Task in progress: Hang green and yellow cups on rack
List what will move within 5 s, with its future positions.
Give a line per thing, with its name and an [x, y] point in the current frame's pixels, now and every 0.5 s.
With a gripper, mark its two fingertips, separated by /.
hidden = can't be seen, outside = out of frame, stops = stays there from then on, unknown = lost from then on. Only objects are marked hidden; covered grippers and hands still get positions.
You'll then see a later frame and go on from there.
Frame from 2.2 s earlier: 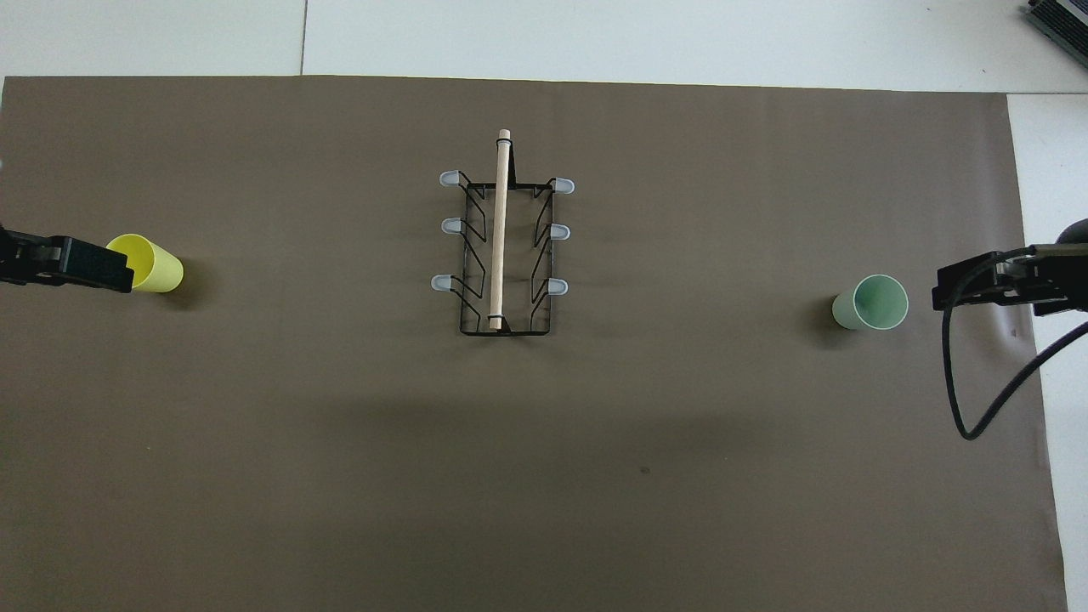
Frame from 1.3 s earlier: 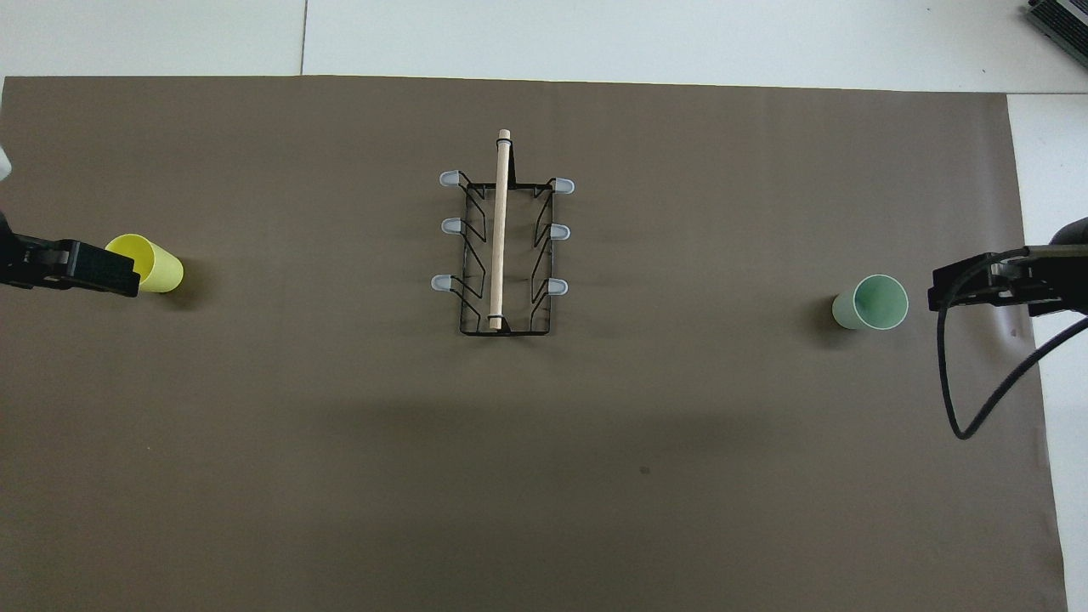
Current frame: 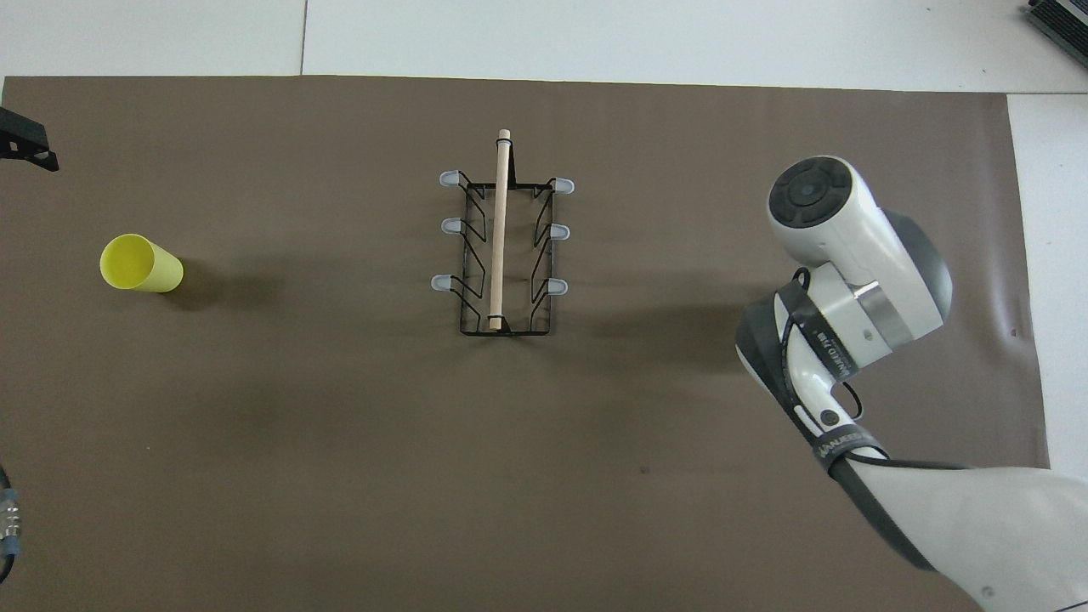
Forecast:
yellow cup: [143, 264] [143, 264] [143, 264] [143, 264] [143, 264] [143, 264] [143, 264] [143, 263] [148, 257] [141, 244] [108, 210]
green cup: hidden [872, 303] [872, 303] [872, 303] [877, 303] [885, 298] [858, 300] [798, 297] [736, 267] [707, 255] [650, 269]
robot's left gripper: [45, 161]/outside [20, 172]/outside [27, 199]/[5, 258] [67, 233]/[72, 293] [85, 265]/[108, 319] [110, 266]/[143, 312] [120, 257]/[158, 298] [127, 246]/[168, 285] [149, 242]/[191, 280] [147, 235]/[175, 259] [101, 192]/[132, 223]
robot's right gripper: [881, 259]/[843, 314] [849, 267]/[847, 328] [849, 274]/[857, 333] [861, 272]/[872, 331] [872, 280]/[882, 323] [878, 273]/[879, 318] [885, 278]/[876, 327] [799, 276]/[780, 325] [721, 240]/[700, 287] [700, 244]/[676, 292] [616, 252]/[585, 295]

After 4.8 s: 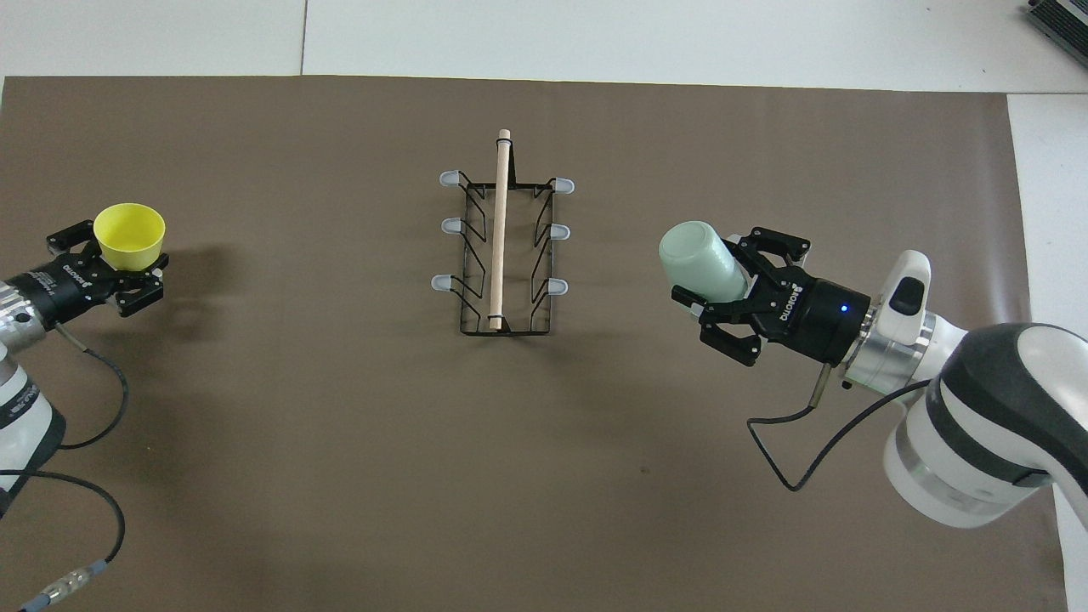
yellow cup: [129, 236] [88, 183] [113, 179] [129, 192] [117, 199] [126, 202] [157, 204] [203, 219] [224, 241] [281, 263] [349, 276]
green cup: [704, 262] [595, 276] [570, 290] [556, 286] [565, 275] [561, 279] [557, 286] [557, 294] stops
robot's left gripper: [114, 211]/[145, 239] [90, 169]/[120, 204] [108, 161]/[132, 203] [121, 168]/[136, 214] [103, 165]/[110, 215] [110, 162]/[109, 213] [148, 163]/[136, 212] [172, 170]/[155, 221] [207, 195]/[186, 245] [294, 235]/[272, 282] [352, 241]/[329, 283]
robot's right gripper: [669, 244]/[640, 289] [596, 253]/[564, 294] [571, 268]/[541, 309] [554, 263]/[525, 304] [567, 250]/[537, 291] [561, 257]/[532, 297] [556, 265]/[528, 304] [569, 259]/[530, 312] [630, 220]/[587, 274] [756, 180]/[718, 243] [843, 172]/[810, 237]

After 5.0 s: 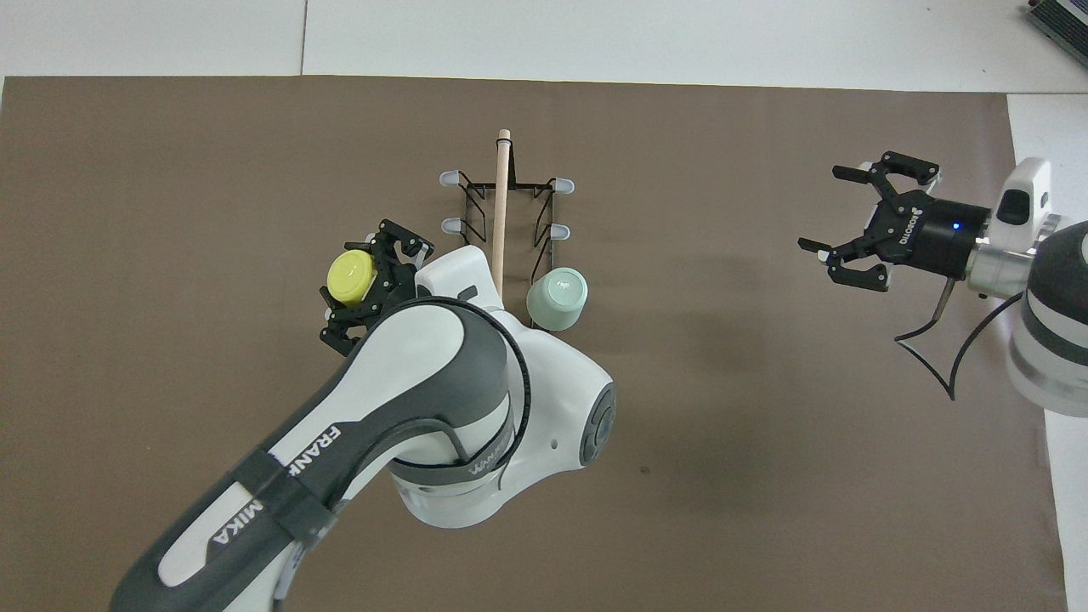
yellow cup: [354, 277] [399, 252] [421, 270] [432, 281] [437, 285] hidden [447, 290] stops
robot's left gripper: [357, 239]/[333, 281] [390, 217]/[369, 259] [411, 237]/[390, 277] [428, 244]/[400, 293] [433, 246]/[390, 310] [364, 237]/[296, 284] [275, 238]/[184, 261] [176, 251]/[85, 249] [123, 253]/[28, 245] [117, 290]/[19, 281] [115, 315]/[17, 306]
robot's right gripper: [848, 171]/[815, 236] [911, 171]/[864, 227] [909, 216]/[844, 256] [980, 273]/[891, 281] [1030, 312]/[935, 312] [1039, 304]/[945, 303] [1049, 307]/[955, 306] [1018, 306]/[924, 311] stops

